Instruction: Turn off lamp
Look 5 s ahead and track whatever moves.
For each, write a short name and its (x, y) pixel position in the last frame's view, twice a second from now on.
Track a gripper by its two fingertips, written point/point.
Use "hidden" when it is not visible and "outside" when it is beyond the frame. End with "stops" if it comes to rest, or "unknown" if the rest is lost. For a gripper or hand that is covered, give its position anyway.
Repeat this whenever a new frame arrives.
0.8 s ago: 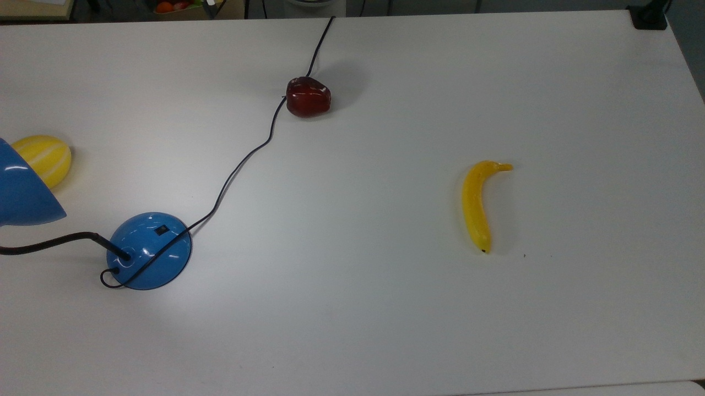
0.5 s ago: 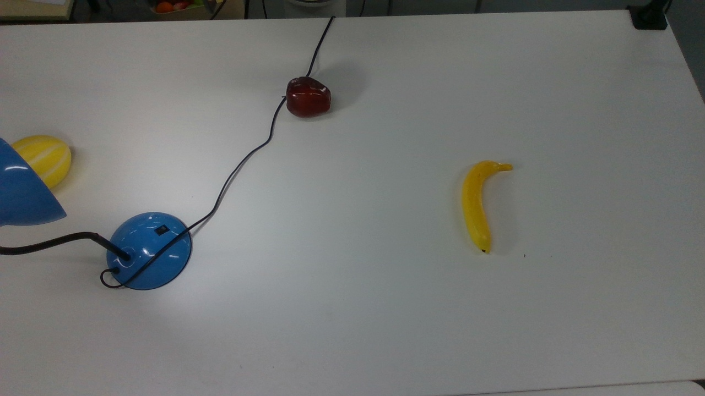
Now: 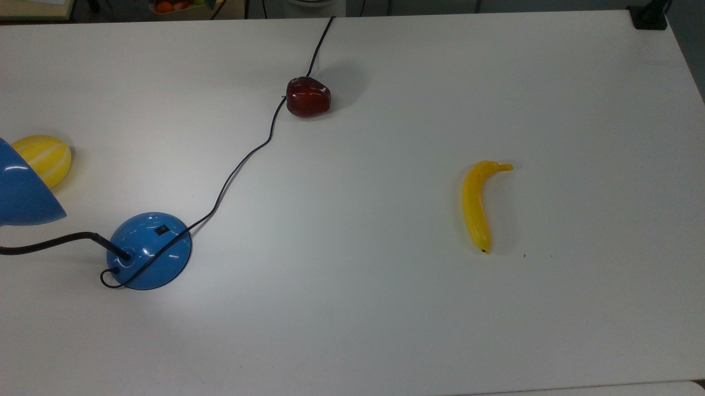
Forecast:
black robot gripper: (205, 3)/(209, 2) outside (196, 17)/(201, 14) (182, 37)/(187, 35) (156, 94)/(161, 92) (134, 155)/(139, 153) (129, 197)/(135, 195) (144, 220)/(149, 218) (159, 233)/(165, 231) stops

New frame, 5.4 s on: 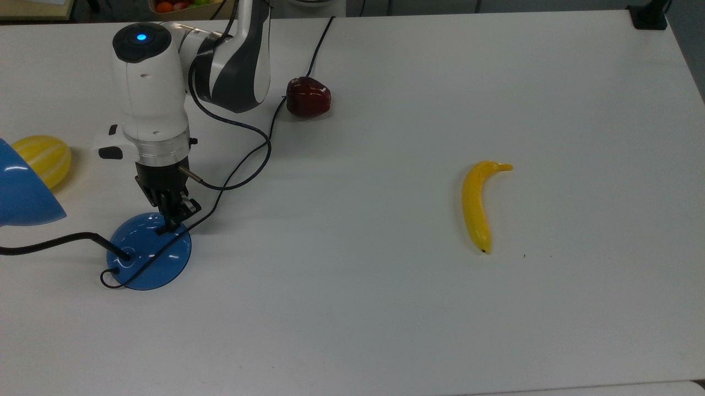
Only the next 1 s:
black robot gripper: (166, 231)/(171, 229) (166, 203)/(171, 201) (183, 110)/(189, 108)

